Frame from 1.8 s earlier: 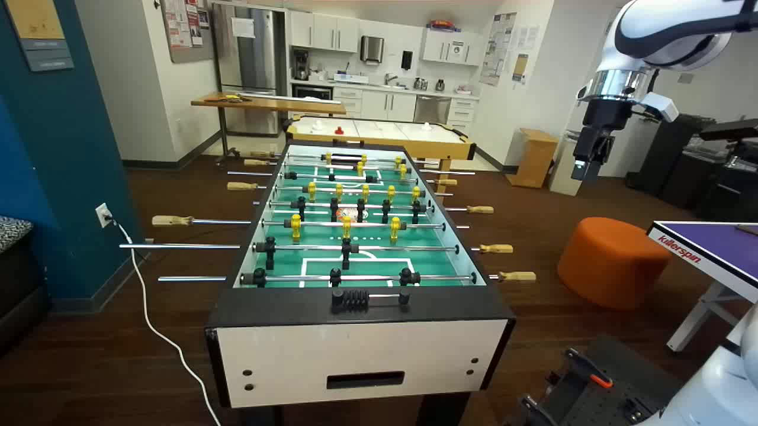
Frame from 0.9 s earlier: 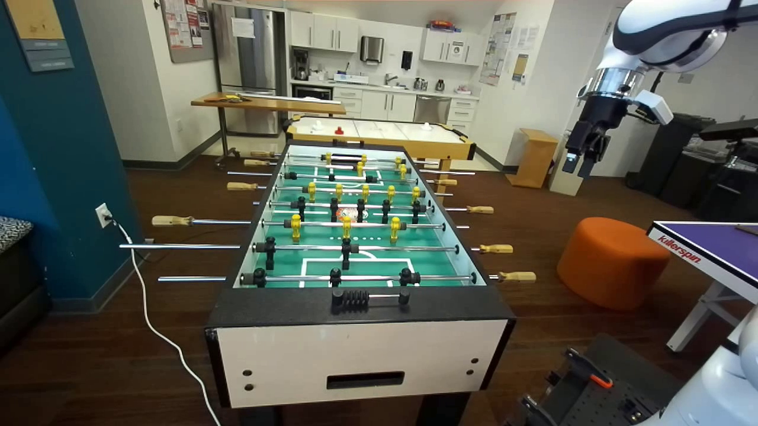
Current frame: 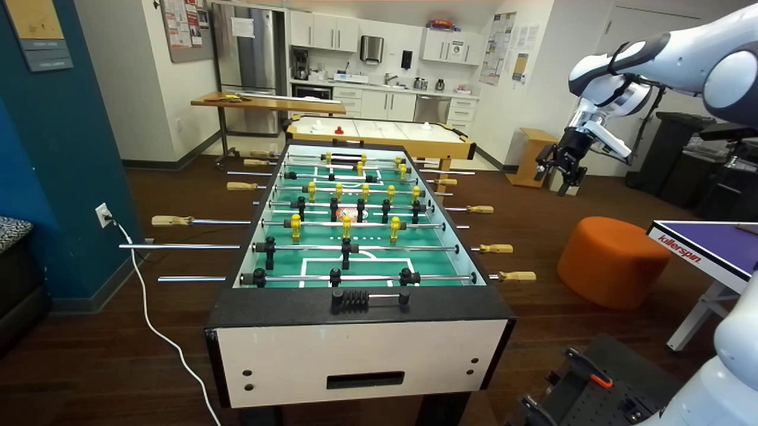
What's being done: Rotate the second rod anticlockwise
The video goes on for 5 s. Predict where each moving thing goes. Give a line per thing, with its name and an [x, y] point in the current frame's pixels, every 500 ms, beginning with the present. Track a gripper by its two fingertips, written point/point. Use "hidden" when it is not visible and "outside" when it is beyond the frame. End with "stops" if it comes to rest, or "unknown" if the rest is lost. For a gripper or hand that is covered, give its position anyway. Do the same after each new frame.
gripper: [558, 196]/[538, 181] [553, 210]/[533, 193] [552, 210]/[531, 192] [549, 223]/[528, 204] [541, 228]/[523, 211] [540, 228]/[522, 212] [536, 227]/[520, 218] [537, 232]/[522, 232] [537, 234]/[521, 236] [531, 236]/[519, 244] [525, 239]/[515, 253]

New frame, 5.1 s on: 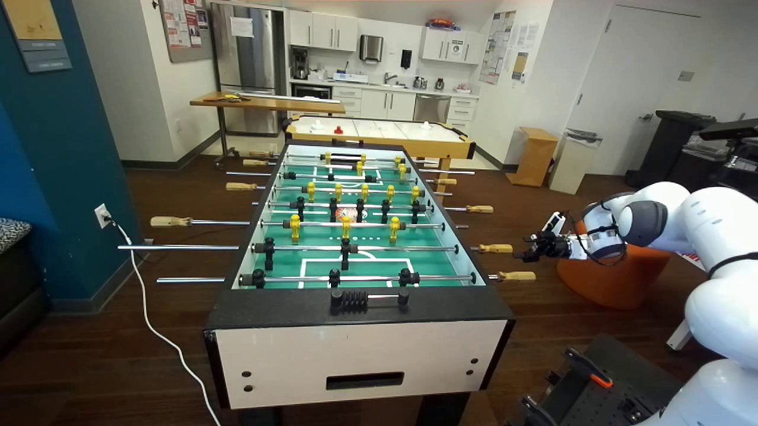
gripper: [524, 241]/[515, 255] [524, 243]/[514, 257] [521, 241]/[511, 256] [516, 242]/[507, 257] [511, 242]/[503, 257] [510, 241]/[502, 256] [508, 240]/[499, 254] [501, 246]/[498, 253] stops

